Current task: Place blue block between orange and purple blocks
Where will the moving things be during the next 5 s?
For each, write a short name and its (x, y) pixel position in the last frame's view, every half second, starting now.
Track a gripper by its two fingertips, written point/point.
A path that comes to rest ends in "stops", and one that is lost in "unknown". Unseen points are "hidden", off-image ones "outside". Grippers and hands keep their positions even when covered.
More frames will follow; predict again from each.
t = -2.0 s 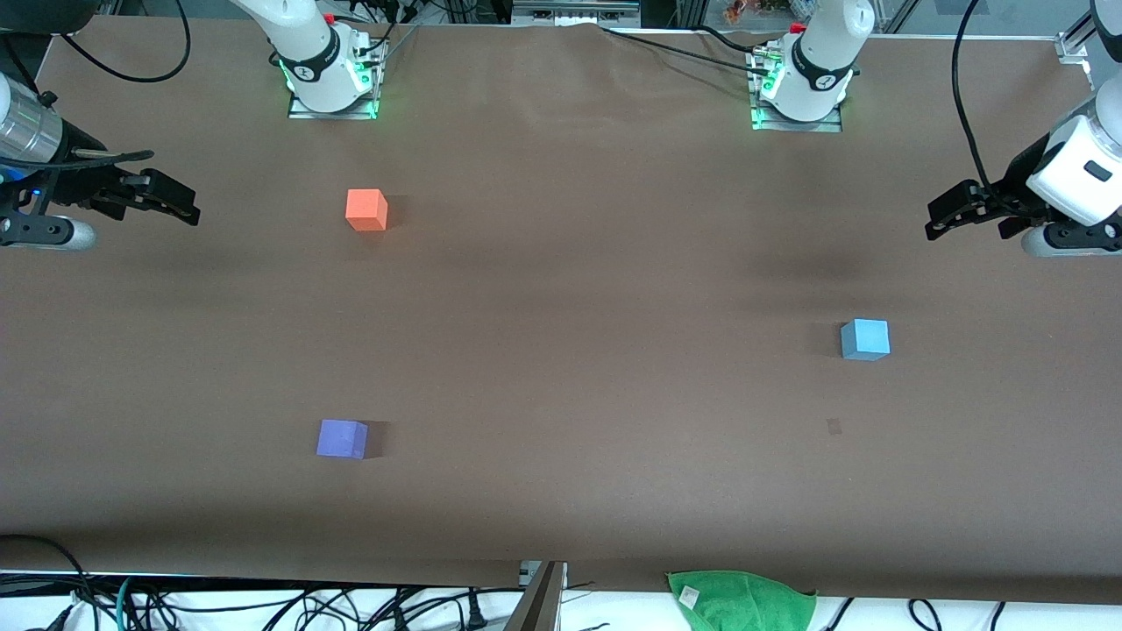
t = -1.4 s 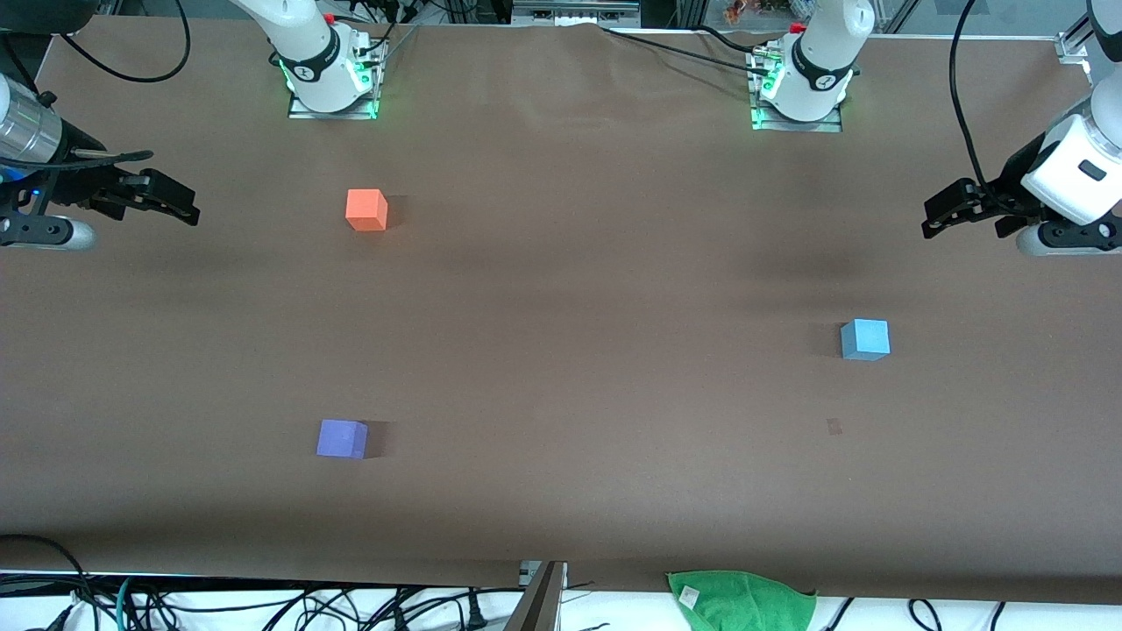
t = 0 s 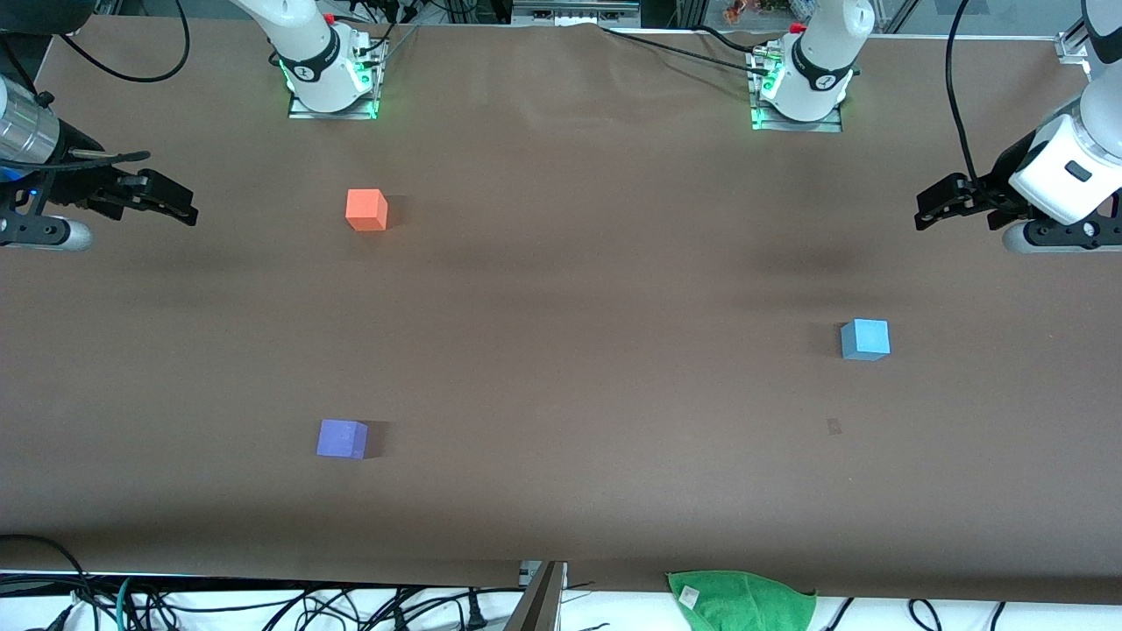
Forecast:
light blue block: (864, 340) (864, 340) (864, 340) (864, 340) (864, 340) (864, 340) (864, 340) (864, 340) (850, 339) (819, 337) hidden
robot's left gripper: (919, 223)/(987, 222) (919, 223)/(986, 222) (910, 208)/(976, 207) (880, 261)/(940, 260) (865, 319)/(921, 322) (851, 337)/(900, 339) (849, 343)/(896, 345) (841, 344)/(876, 346) (843, 344)/(871, 347) (753, 331)/(783, 335) (604, 316)/(633, 318)

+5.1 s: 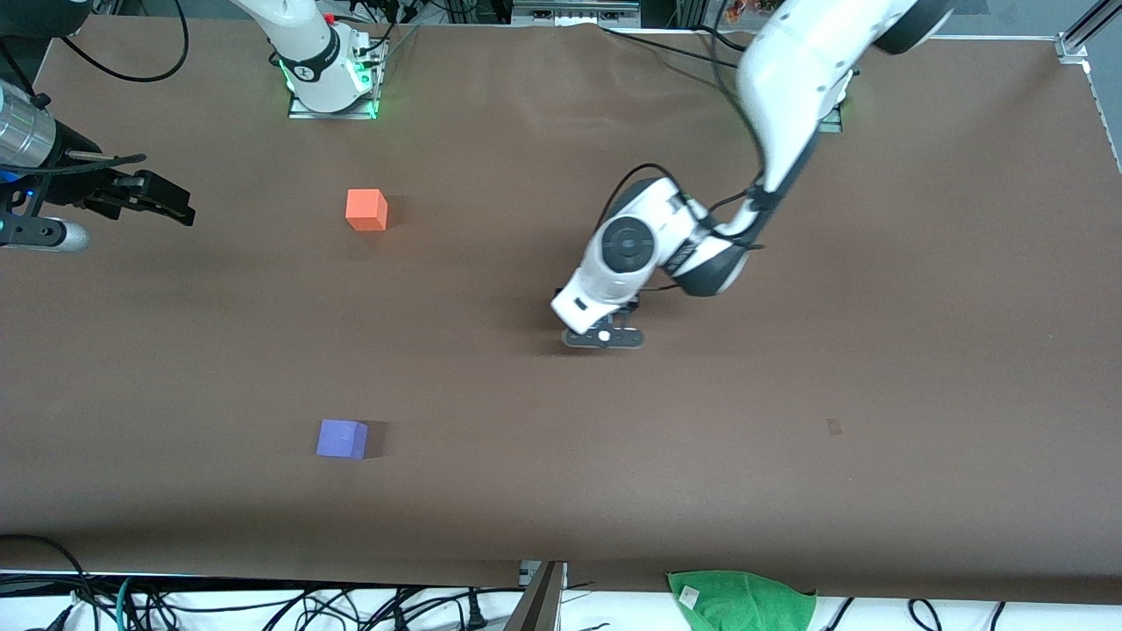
light blue block: hidden (559, 307) (559, 307) (559, 307) (559, 307) (559, 307) (559, 307) (559, 307) (559, 307) (558, 307) (509, 323)
robot's left gripper: (576, 310)/(604, 311) (546, 310)/(572, 310) (534, 312)/(579, 312) (586, 279)/(640, 273) (712, 274)/(777, 269) (848, 263)/(920, 266) (921, 248)/(993, 249) (923, 232)/(995, 233) (913, 228)/(984, 230) (890, 220)/(962, 226) (890, 220)/(962, 225)
robot's right gripper: (122, 213)/(189, 219) (122, 213)/(189, 219) (122, 213)/(188, 219) (137, 227)/(203, 231) (196, 273)/(256, 274) (322, 275)/(378, 273) (477, 287)/(527, 288) (526, 296)/(572, 297) (537, 301)/(581, 301) (546, 309)/(573, 309) (494, 328)/(521, 327)

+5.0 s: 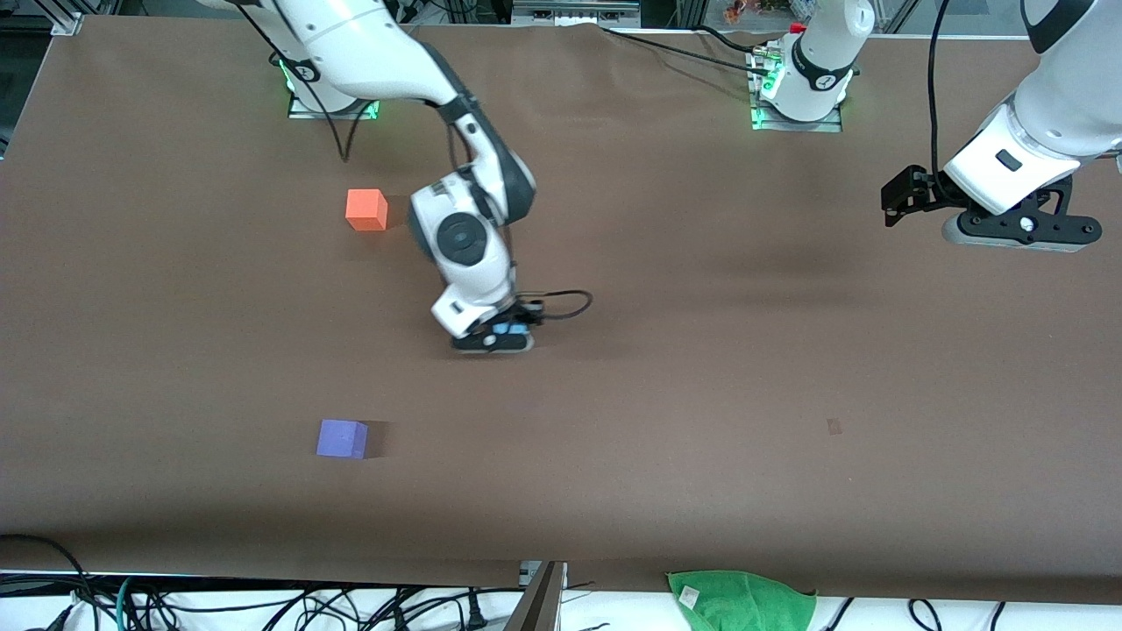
light blue block: (510, 323) (379, 328) (368, 322) (360, 316) stops
robot's right gripper: (494, 327)/(522, 327) (363, 326)/(391, 325) (350, 314)/(377, 313) (349, 316)/(376, 316) (348, 318)/(374, 318) (338, 317)/(382, 317) (323, 306)/(369, 305) (230, 259)/(289, 254) (154, 213)/(222, 207) (120, 206)/(194, 197) (118, 207)/(191, 198)

